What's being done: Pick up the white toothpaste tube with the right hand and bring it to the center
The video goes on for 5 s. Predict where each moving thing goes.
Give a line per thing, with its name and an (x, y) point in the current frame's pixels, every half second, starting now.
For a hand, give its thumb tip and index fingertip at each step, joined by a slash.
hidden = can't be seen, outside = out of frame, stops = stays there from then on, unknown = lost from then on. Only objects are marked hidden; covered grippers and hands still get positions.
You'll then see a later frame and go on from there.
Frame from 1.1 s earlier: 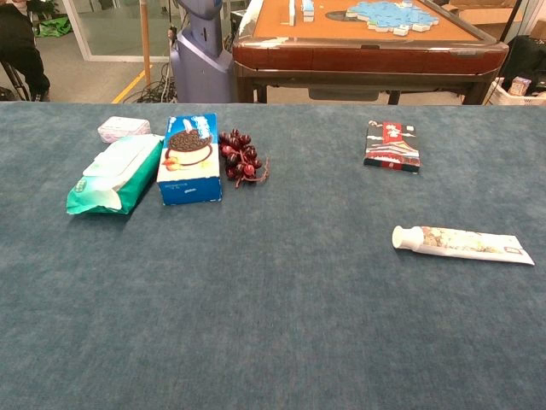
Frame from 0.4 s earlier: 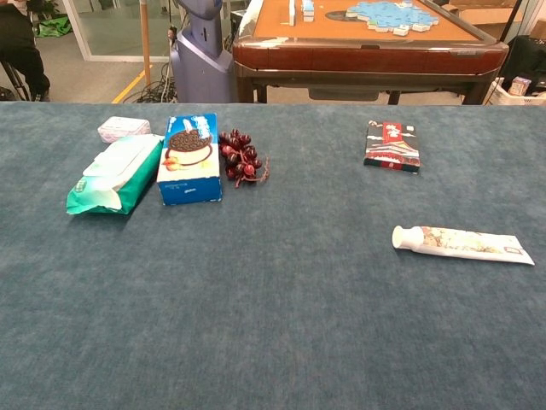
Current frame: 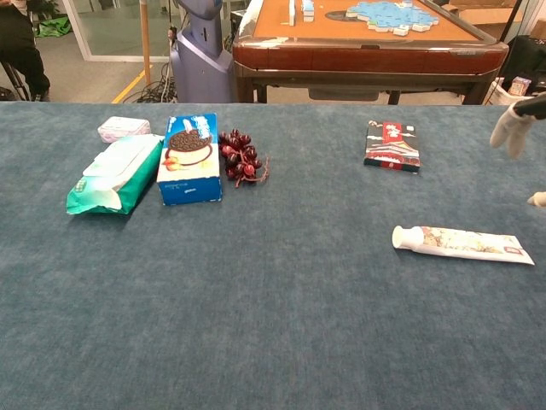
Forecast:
white floral toothpaste tube: (461, 243) (461, 243) (461, 243) (461, 243) (461, 243) (463, 242) (467, 251) (465, 231) (424, 216) (379, 221) (328, 213)
left robot hand: outside outside outside outside outside outside outside outside (0, 205)/(52, 138) (26, 230)/(116, 159) (62, 245)/(165, 179)
right robot hand: (530, 201)/(494, 143) (473, 231)/(445, 187) (460, 253)/(434, 213) (450, 260)/(428, 221) (446, 262)/(430, 226) (449, 257)/(437, 227) (449, 262)/(441, 231) (440, 242)/(431, 212) (400, 228)/(384, 196) (357, 237)/(334, 202) (310, 230)/(282, 196)

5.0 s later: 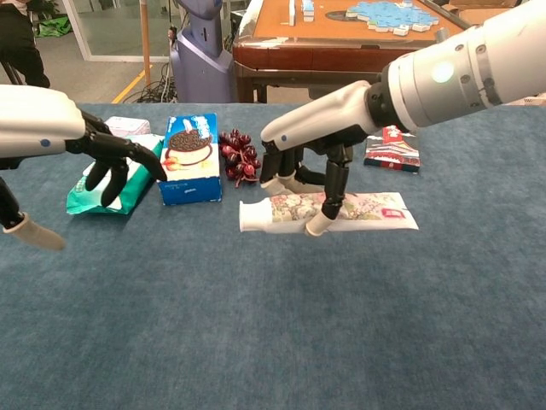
white floral toothpaste tube: (328, 213) (300, 213) (294, 211) (298, 217) (304, 221) (311, 220) (315, 220) (315, 223) (317, 220) (314, 202) (317, 193)
left robot hand: (62, 245)/(165, 179) (97, 249)/(200, 189) (107, 257)/(212, 204) (110, 267)/(218, 217) (111, 278)/(219, 231) (112, 289)/(221, 243) (115, 295)/(217, 254) (119, 298)/(208, 264) (114, 296)/(215, 254) (84, 265)/(183, 216) (78, 264)/(178, 211)
right robot hand: (310, 230)/(282, 196) (282, 229)/(258, 196) (276, 229)/(252, 197) (279, 234)/(253, 202) (282, 241)/(255, 208) (285, 245)/(258, 214) (286, 247)/(260, 215) (287, 248)/(262, 214) (299, 238)/(275, 199) (308, 225)/(298, 182) (311, 214)/(297, 173)

